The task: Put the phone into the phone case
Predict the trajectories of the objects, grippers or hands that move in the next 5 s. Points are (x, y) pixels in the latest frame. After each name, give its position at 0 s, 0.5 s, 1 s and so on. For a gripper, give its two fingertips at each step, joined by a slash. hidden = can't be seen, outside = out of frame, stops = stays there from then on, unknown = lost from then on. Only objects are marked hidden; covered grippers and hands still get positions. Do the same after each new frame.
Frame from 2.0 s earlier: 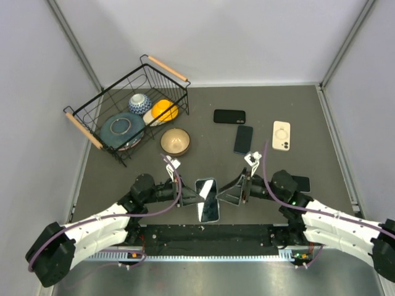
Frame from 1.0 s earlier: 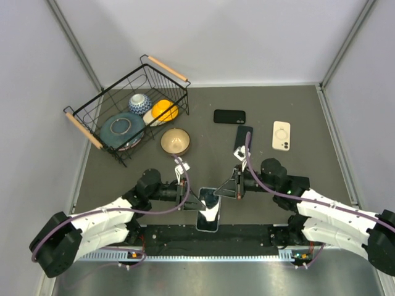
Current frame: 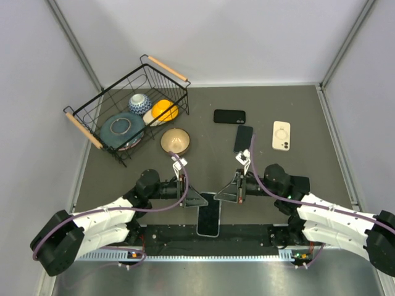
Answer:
phone in clear case: (209, 215) (209, 214) (210, 198) (211, 185) (212, 178) stops
robot's left gripper: (207, 200)/(208, 202) (208, 200)/(208, 200) (196, 180)/(207, 185) (176, 175)/(193, 181) (168, 174)/(186, 180) (168, 175)/(185, 180) (169, 176)/(186, 180) (166, 174)/(183, 177) stops
robot's right gripper: (214, 196)/(214, 196) (215, 196)/(215, 196) (218, 186)/(218, 186) (212, 167)/(213, 167) (214, 160)/(218, 161) (219, 159)/(219, 159) (210, 165)/(210, 165) (214, 156)/(223, 157) (240, 122)/(257, 125) (241, 112)/(250, 114) (245, 118)/(245, 118)

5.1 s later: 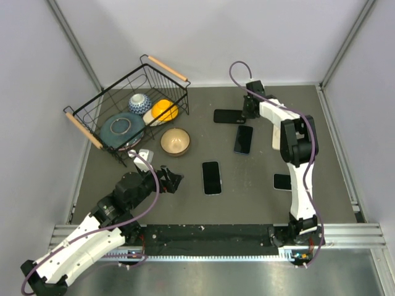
black phone case: (230, 117) (231, 105) (235, 146) (238, 187) (239, 196) stops
robot's left gripper: (165, 172)/(182, 175) (165, 173)/(182, 177) (165, 175)/(181, 179) (165, 176)/(180, 179) (164, 176)/(180, 180) (163, 176)/(179, 180) (157, 171)/(175, 175) stops
robot's right gripper: (245, 118)/(245, 118) (247, 101)/(247, 101) (248, 137)/(248, 137) (234, 173)/(234, 173) (239, 178)/(238, 176) (230, 166)/(233, 154) (228, 133)/(245, 127) (236, 128)/(253, 130) (237, 134)/(254, 136) (237, 134)/(251, 136) (238, 141)/(251, 141)

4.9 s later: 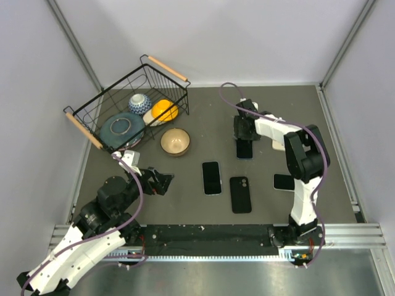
blue-edged phone: (244, 144) (248, 162) (248, 179) (241, 188) (241, 189) (241, 192) stops
robot's right gripper: (238, 139)/(251, 140) (241, 145)/(255, 144) (239, 174)/(252, 175) (234, 179)/(247, 181) (233, 181)/(247, 182) (234, 185)/(247, 185) (233, 185)/(248, 185) (233, 187)/(251, 186) (231, 190)/(250, 187) stops

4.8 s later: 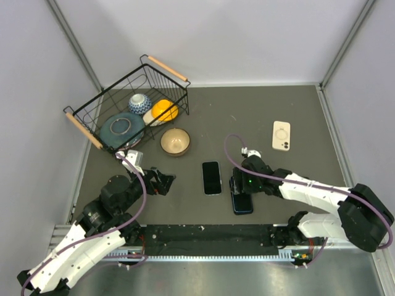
robot's left gripper: (156, 172)/(174, 175) (163, 175)/(180, 179) (185, 181)/(192, 184) (187, 175)/(197, 179) (183, 172)/(194, 177) (183, 169)/(194, 172) (219, 152)/(219, 152) (227, 163)/(227, 163) (226, 173)/(226, 173) (229, 174)/(229, 174) (225, 171)/(228, 171)
robot's right gripper: (233, 190)/(248, 188) (227, 188)/(243, 187) (232, 174)/(248, 173) (223, 194)/(225, 194) (227, 204)/(229, 204) (230, 198)/(233, 198) (247, 208)/(247, 208) (249, 214)/(249, 214) (245, 214)/(245, 214) (242, 213)/(242, 213) (239, 212)/(241, 212)

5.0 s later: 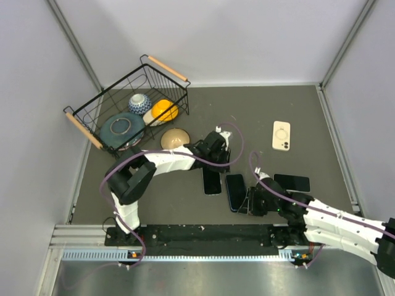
black phone case: (236, 194) (237, 194) (238, 194) (238, 194) (238, 194) (237, 193) (235, 192) (233, 190) (231, 189) (226, 197) (224, 201)
blue-edged phone: (236, 192) (237, 192) (238, 192) (238, 193) (238, 193) (237, 192) (235, 191) (232, 189) (230, 189) (226, 196) (224, 201)
robot's left gripper: (225, 169)/(229, 170) (221, 174)/(225, 175) (226, 187)/(230, 188) (229, 189)/(231, 189) (229, 189)/(230, 189) (228, 190)/(229, 190) (228, 190)/(229, 190) (219, 168)/(229, 170) (204, 173)/(212, 177) (213, 179)/(215, 181) (215, 184)/(216, 184)
robot's right gripper: (239, 211)/(241, 212) (244, 189)/(253, 190) (241, 190)/(255, 193) (236, 188)/(248, 191) (237, 188)/(244, 191) (242, 189)/(242, 189) (240, 189)/(240, 189) (238, 180)/(238, 180) (235, 184)/(234, 184) (227, 194)/(227, 194) (227, 194)/(227, 193)

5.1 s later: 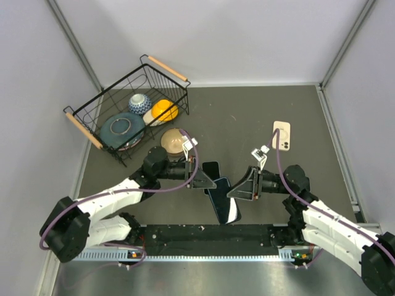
black phone case: (223, 201) (224, 199) (224, 196) (223, 194) (221, 186) (221, 186) (221, 186) (222, 186) (222, 186) (220, 184) (221, 180)
blue-edged phone: (223, 201) (224, 198) (224, 195) (223, 193) (221, 186) (221, 186) (221, 186) (222, 186) (222, 186) (220, 184) (221, 180)
robot's left gripper: (216, 185)/(216, 185) (216, 185)/(217, 187) (214, 180)/(214, 180) (214, 177)/(215, 179) (213, 182)/(215, 185) (217, 186)/(217, 186) (217, 187)/(217, 187) (219, 185)/(219, 186) (218, 186)/(218, 186) (217, 184)/(217, 184) (212, 180)/(218, 182)
robot's right gripper: (227, 194)/(226, 192) (223, 184)/(223, 184) (225, 182)/(225, 182) (224, 179)/(224, 179) (224, 171)/(224, 171) (224, 171)/(225, 170) (226, 169)/(226, 169) (225, 170)/(228, 167) (224, 173)/(228, 168) (226, 181)/(227, 180) (227, 179)/(227, 179)

